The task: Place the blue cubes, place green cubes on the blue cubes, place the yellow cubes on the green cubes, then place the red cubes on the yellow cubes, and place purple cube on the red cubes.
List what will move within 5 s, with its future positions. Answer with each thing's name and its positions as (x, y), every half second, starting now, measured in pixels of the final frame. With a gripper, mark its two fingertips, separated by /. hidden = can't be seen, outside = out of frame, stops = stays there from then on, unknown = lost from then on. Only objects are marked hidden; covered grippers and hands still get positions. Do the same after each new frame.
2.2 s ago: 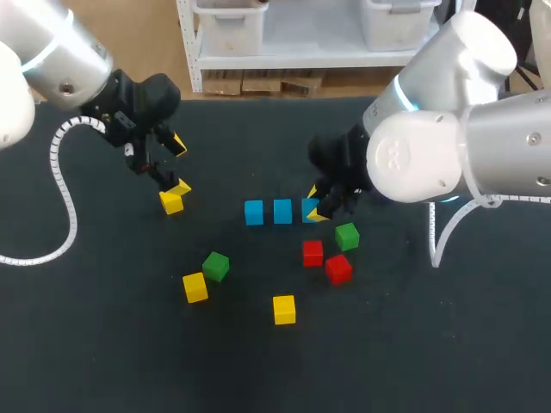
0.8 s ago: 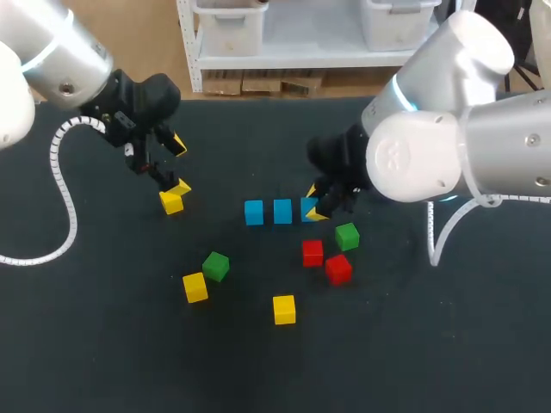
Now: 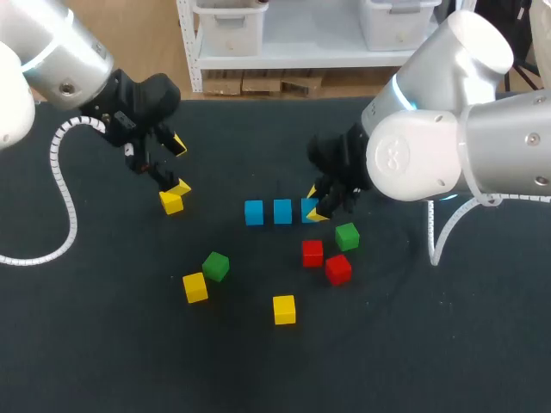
green cube: (347, 237) (347, 237) (347, 237) (347, 237) (347, 237) (347, 237) (348, 232) (344, 210) (323, 189) (304, 193) (301, 196)
robot's right gripper: (312, 217)/(312, 204) (315, 228)/(313, 193) (316, 219)/(315, 182) (341, 219)/(329, 177) (370, 237)/(351, 196) (361, 255)/(344, 219) (357, 239)/(350, 225) (361, 211)/(357, 197) (325, 193)/(324, 179) (309, 196)/(309, 182) (306, 202)/(307, 188)

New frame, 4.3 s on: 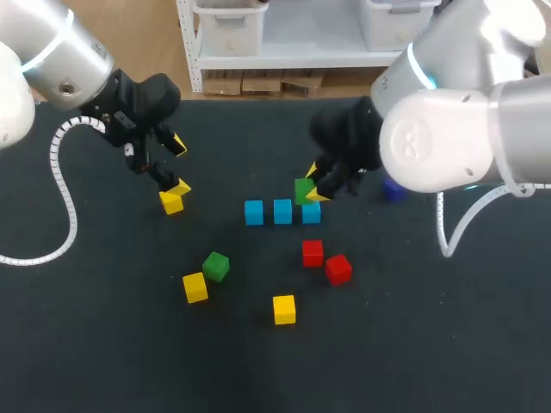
green cube: (305, 191) (302, 195) (300, 199) stops
robot's right gripper: (312, 197)/(311, 182) (306, 200)/(306, 186) (307, 204)/(308, 191) (304, 204)/(305, 190) (304, 204)/(304, 190) (303, 203)/(304, 189) (303, 204)/(304, 190) (304, 205)/(305, 189) (303, 210)/(305, 180) (325, 199)/(329, 161) (378, 198)/(370, 158)

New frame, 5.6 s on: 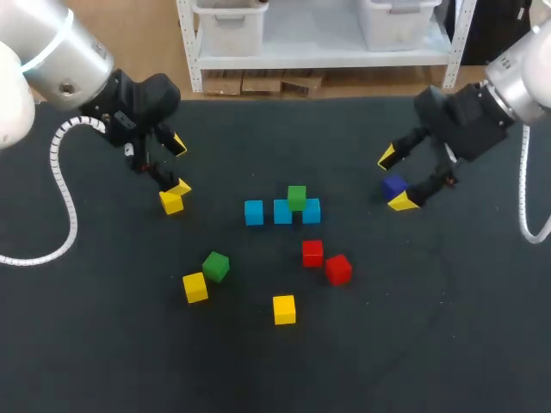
green cube: (216, 267) (216, 267) (216, 267) (216, 267) (216, 267) (216, 267) (216, 267) (216, 267) (218, 266) (220, 230) (223, 204)
yellow cube: (195, 287) (195, 287) (195, 287) (195, 287) (195, 287) (194, 288) (190, 289) (183, 287) (178, 286) stops
robot's left gripper: (181, 153)/(184, 189) (205, 164)/(191, 209) (244, 212)/(216, 255) (257, 233)/(228, 276) (262, 248)/(234, 290) (248, 247)/(222, 287) (235, 244)/(211, 284) (226, 241)/(202, 281) (221, 256)/(211, 271) (222, 232)/(216, 246) (218, 194)/(217, 208)

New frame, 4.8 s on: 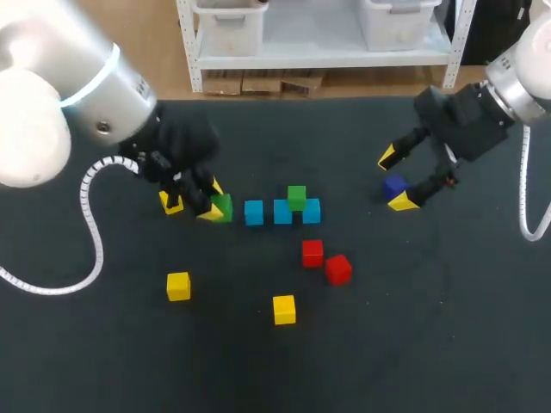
green cube: (221, 208) (235, 199) (257, 195) (266, 195) (269, 198) stops
robot's left gripper: (219, 200)/(217, 214) (235, 191)/(235, 206) (256, 187)/(256, 200) (265, 187)/(266, 200) (267, 190)/(267, 203) stops

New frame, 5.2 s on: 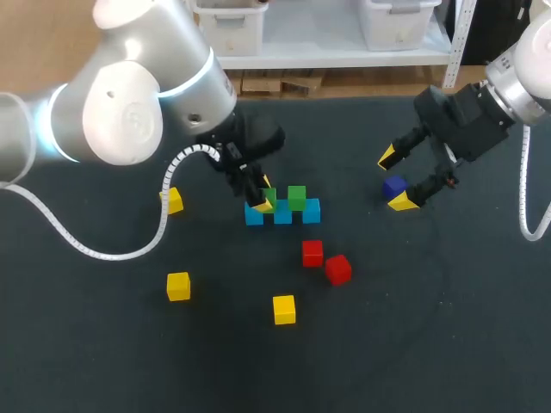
robot's left gripper: (266, 191)/(266, 207) (267, 191)/(267, 206) (268, 190)/(268, 205) (268, 190)/(268, 205) (261, 161)/(260, 200) (236, 166)/(235, 207) (208, 186)/(204, 230) (172, 235)/(170, 282) (176, 256)/(173, 303) (178, 272)/(175, 303) (179, 272)/(178, 288)

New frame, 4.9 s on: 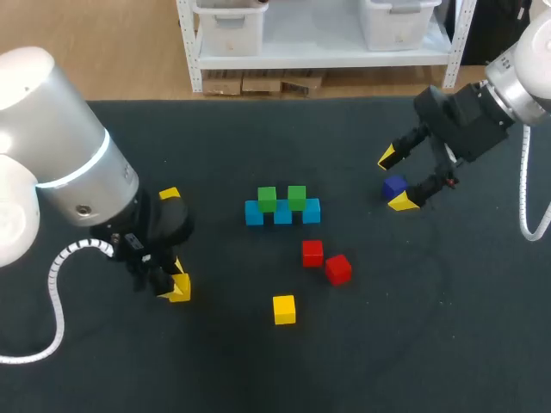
yellow cube: (179, 287) (188, 245) (230, 197) (269, 184) (282, 181) (282, 183) stops
robot's left gripper: (178, 278)/(176, 293) (187, 235)/(185, 251) (228, 187)/(227, 201) (267, 175)/(266, 188) (281, 171)/(281, 184) (280, 173)/(280, 185) (281, 175)/(280, 188) stops

